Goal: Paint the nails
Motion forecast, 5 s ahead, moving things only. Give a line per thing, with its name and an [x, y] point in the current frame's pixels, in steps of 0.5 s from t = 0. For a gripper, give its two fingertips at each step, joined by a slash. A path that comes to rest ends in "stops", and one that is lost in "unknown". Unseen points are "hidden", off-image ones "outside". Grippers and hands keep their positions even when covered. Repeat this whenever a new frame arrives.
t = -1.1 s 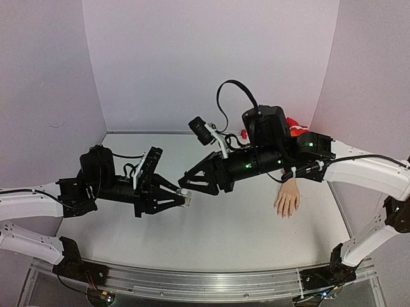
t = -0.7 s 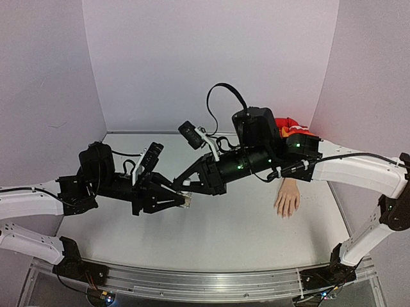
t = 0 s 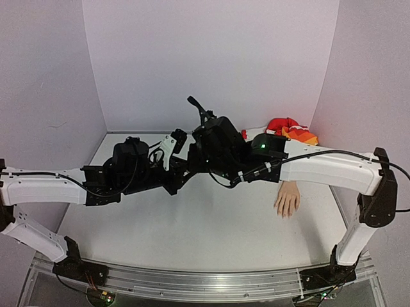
nail polish bottle with white cap: hidden [188, 196] [188, 200] hidden hidden [186, 189] [188, 193] hidden hidden [207, 231] [207, 231]
left gripper: [195, 172]/[191, 164] [188, 203]/[186, 194] [188, 204]/[186, 194] [193, 172]/[189, 166] [190, 185]/[186, 178] [188, 193]/[185, 186] [186, 194]/[181, 186] [165, 173]/[148, 165] [152, 160]/[130, 153] [138, 153]/[117, 151] [111, 145]/[98, 148]
right gripper: [184, 169]/[183, 163] [189, 184]/[187, 178] [180, 192]/[180, 185] [183, 171]/[182, 164] [185, 177]/[184, 171] [186, 182]/[184, 178] [186, 191]/[185, 187] [200, 220]/[199, 212] [206, 234]/[204, 225] [233, 211]/[233, 200] [288, 168]/[289, 157]

